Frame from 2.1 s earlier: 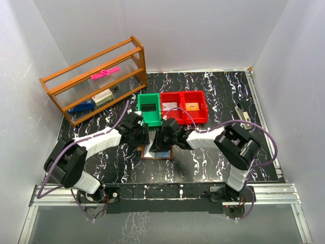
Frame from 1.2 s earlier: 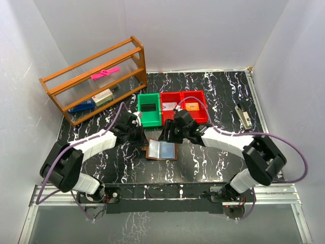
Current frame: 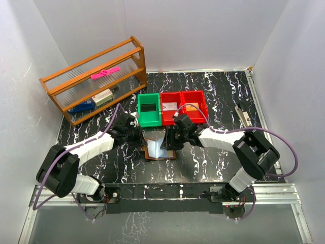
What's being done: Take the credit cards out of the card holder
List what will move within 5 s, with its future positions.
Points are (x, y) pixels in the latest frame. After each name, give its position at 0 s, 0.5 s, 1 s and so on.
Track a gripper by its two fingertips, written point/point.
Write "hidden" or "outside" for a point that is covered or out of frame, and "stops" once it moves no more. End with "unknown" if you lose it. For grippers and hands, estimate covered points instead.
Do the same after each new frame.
brown card holder: (160, 150) (160, 151) (160, 152) (159, 153) (161, 152) (161, 152) (160, 151) (160, 152) (161, 152) (166, 151) (169, 151)
gold credit card with black stripe: (168, 151) (168, 151) (167, 151) (167, 151) (168, 151) (168, 151) (168, 151) (168, 151) (169, 151) (174, 150) (177, 151)
robot's left gripper: (146, 144)/(147, 144) (146, 147)/(146, 147) (145, 149)/(146, 148) (144, 149)/(145, 149) (141, 147)/(146, 146) (142, 134)/(152, 131) (153, 142)/(160, 140) (157, 141)/(160, 140) (159, 140)/(160, 140) (162, 140)/(163, 139) (148, 149)/(154, 146)
robot's right gripper: (161, 148)/(167, 149) (154, 147)/(160, 149) (147, 148)/(152, 150) (149, 144)/(155, 145) (157, 149)/(161, 149) (156, 149)/(160, 149) (155, 148)/(159, 149) (155, 148)/(159, 149) (155, 148)/(159, 149) (161, 146)/(167, 147) (164, 146)/(169, 146)

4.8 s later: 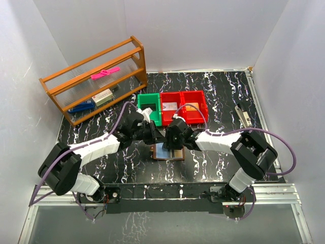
gold credit card with black stripe: (177, 150) (177, 151) (177, 151) (176, 150) (174, 149) (174, 149) (174, 149) (173, 150) (169, 150) stops
robot's left gripper: (164, 140)/(165, 140) (144, 148)/(151, 145) (154, 139)/(161, 137) (162, 150)/(167, 149) (162, 153)/(167, 151) (164, 151)/(167, 150) (167, 151)/(168, 150) (167, 151)/(167, 151) (163, 153)/(164, 153) (162, 154)/(163, 153) (163, 152)/(167, 150)
robot's right gripper: (163, 147)/(168, 147) (162, 143)/(167, 144) (170, 140)/(175, 140) (177, 144)/(181, 145) (175, 149)/(178, 149) (175, 149)/(178, 150) (175, 149)/(178, 150) (175, 149)/(178, 150) (175, 149)/(178, 149) (171, 150)/(174, 151) (171, 150)/(174, 151)

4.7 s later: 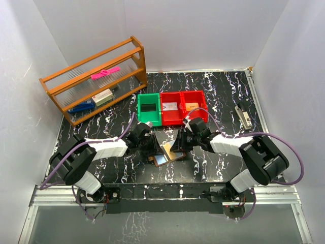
gold credit card with black stripe: (168, 151) (167, 151) (166, 151) (165, 151) (162, 149) (166, 143) (169, 141) (170, 140) (174, 131) (184, 119) (195, 106)
robot's left gripper: (162, 154)/(164, 153) (163, 152)/(167, 150) (165, 151)/(166, 151) (162, 150)/(163, 150) (159, 148)/(160, 148) (163, 141)/(163, 141) (166, 140)/(166, 140) (167, 141)/(167, 141) (161, 142)/(167, 142) (142, 134)/(156, 133) (134, 136)/(150, 135)
robot's right gripper: (171, 150)/(174, 151) (171, 150)/(174, 151) (171, 150)/(174, 151) (175, 143)/(183, 144) (185, 126)/(197, 130) (175, 139)/(181, 140) (171, 142)/(173, 142) (171, 141)/(171, 141) (172, 141)/(172, 141) (186, 119)/(187, 119) (198, 102)/(199, 101)

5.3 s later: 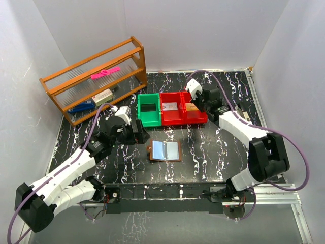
robot's left gripper: (134, 136)/(150, 136) (130, 139)/(147, 138) (128, 139)/(145, 139) (128, 139)/(145, 138) (128, 139)/(145, 138) (129, 139)/(146, 138) (128, 139)/(145, 138) (127, 140)/(144, 138) (127, 140)/(144, 139) (128, 139)/(145, 137) (134, 143)/(150, 141)
robot's right gripper: (199, 102)/(200, 101) (196, 104)/(197, 103) (194, 104)/(194, 103) (191, 107)/(192, 103) (188, 101)/(193, 96) (190, 104)/(193, 104) (191, 110)/(194, 110) (189, 110)/(193, 110) (189, 107)/(193, 108) (187, 92)/(197, 94) (179, 126)/(187, 128)

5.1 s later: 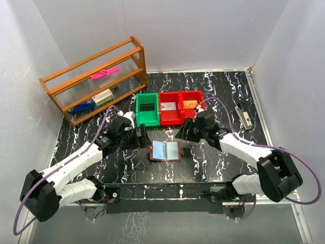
robot's left gripper: (135, 145)/(151, 143) (144, 148)/(155, 147) (149, 151)/(154, 150) (148, 155)/(151, 154) (149, 155)/(151, 154) (148, 156)/(149, 156) (144, 154)/(151, 153) (143, 150)/(157, 148) (148, 151)/(154, 150) (149, 153)/(153, 152) (150, 153)/(153, 152)
robot's right gripper: (176, 136)/(183, 138) (172, 144)/(178, 145) (171, 146)/(177, 148) (174, 146)/(180, 148) (173, 148)/(178, 149) (167, 148)/(172, 149) (163, 145)/(169, 146) (170, 144)/(177, 145) (172, 146)/(179, 147) (173, 148)/(178, 149) (167, 146)/(172, 147)

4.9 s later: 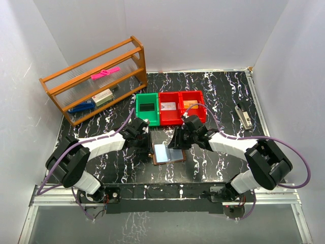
robot's left gripper: (150, 153)/(153, 152) (151, 153)/(153, 152) (151, 153)/(153, 153) (150, 154)/(152, 154) (150, 155)/(151, 155) (146, 152)/(151, 152) (146, 146)/(157, 145) (149, 151)/(152, 151) (149, 153)/(151, 153) stops
robot's right gripper: (168, 147)/(173, 148) (173, 146)/(180, 147) (173, 148)/(180, 149) (168, 146)/(174, 147) (166, 144)/(171, 145) (168, 146)/(175, 147) (169, 149)/(175, 150) (168, 149)/(174, 150) (172, 146)/(179, 147) (172, 149)/(179, 150) (169, 148)/(175, 149)

